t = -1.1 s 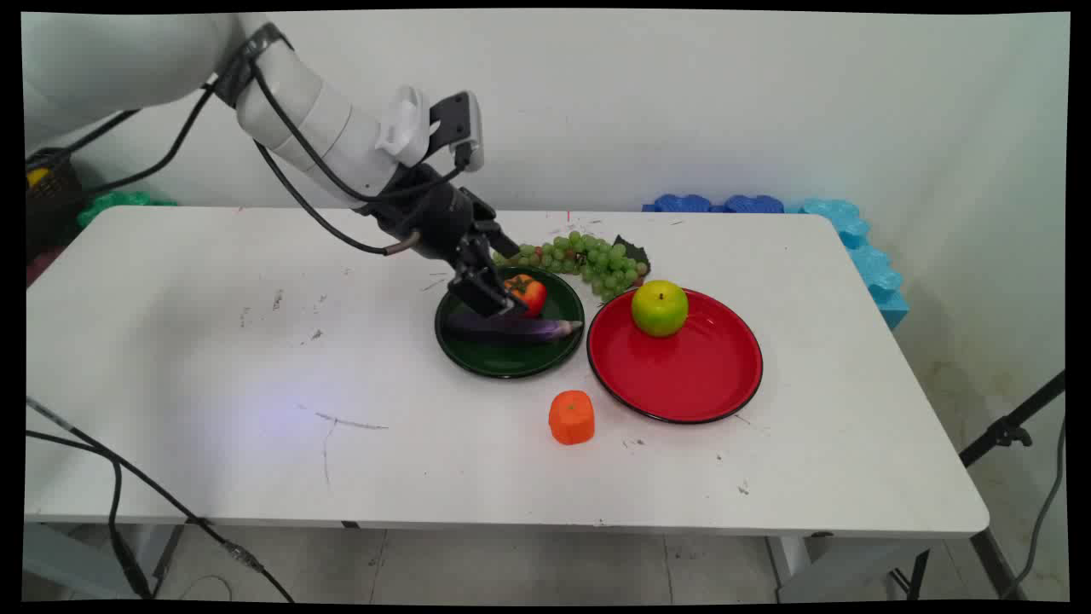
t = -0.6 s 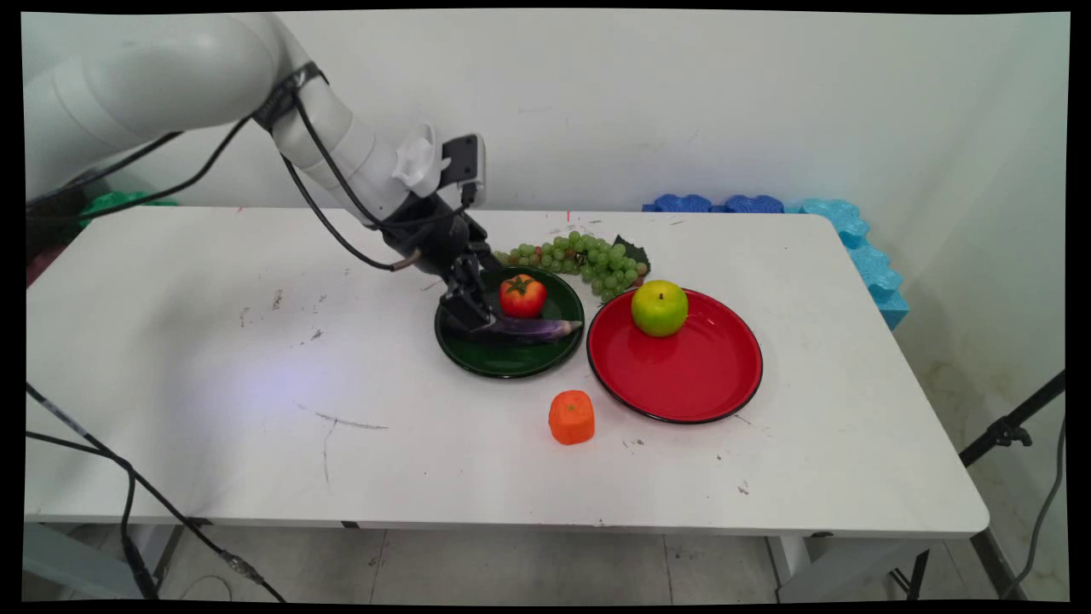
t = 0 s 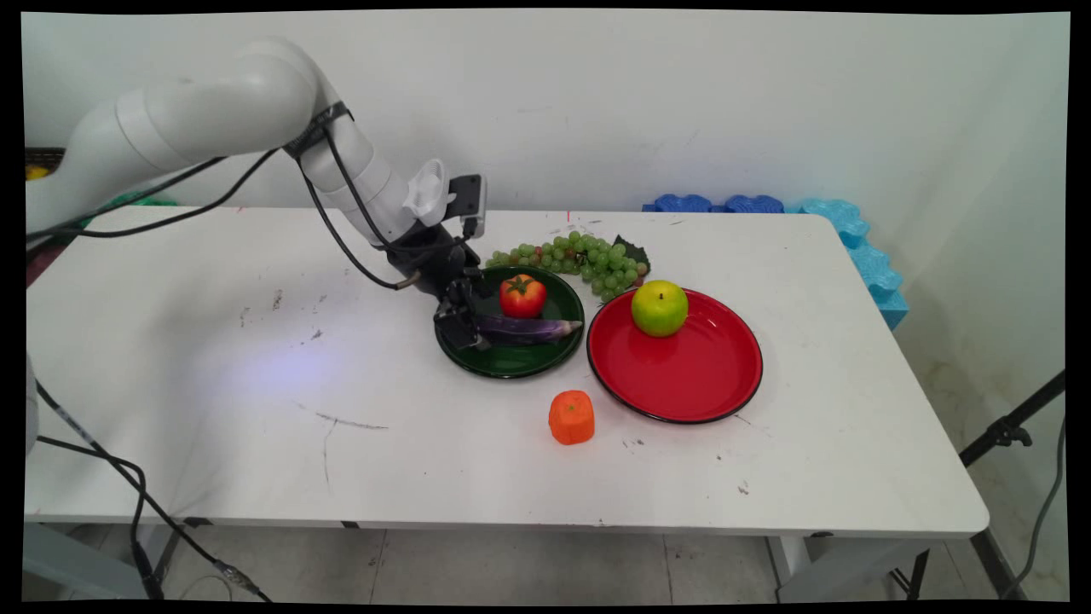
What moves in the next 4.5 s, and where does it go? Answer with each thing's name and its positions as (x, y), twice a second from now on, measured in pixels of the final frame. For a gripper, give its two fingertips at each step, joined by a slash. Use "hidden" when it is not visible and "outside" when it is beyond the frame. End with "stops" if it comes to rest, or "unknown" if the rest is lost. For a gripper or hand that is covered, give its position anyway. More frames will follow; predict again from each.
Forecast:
purple eggplant: (511, 329) (511, 333) (511, 336) (528, 321) (545, 306) (561, 294) (566, 333) (568, 398) (565, 437) (564, 457)
black robot gripper: (477, 348)/(486, 297) (473, 348)/(482, 309) (469, 348)/(477, 321) (480, 335)/(489, 307) (492, 322)/(501, 294) (503, 313)/(512, 284) (505, 353)/(515, 321) (506, 417)/(517, 383) (509, 454)/(519, 422) (510, 474)/(520, 443)

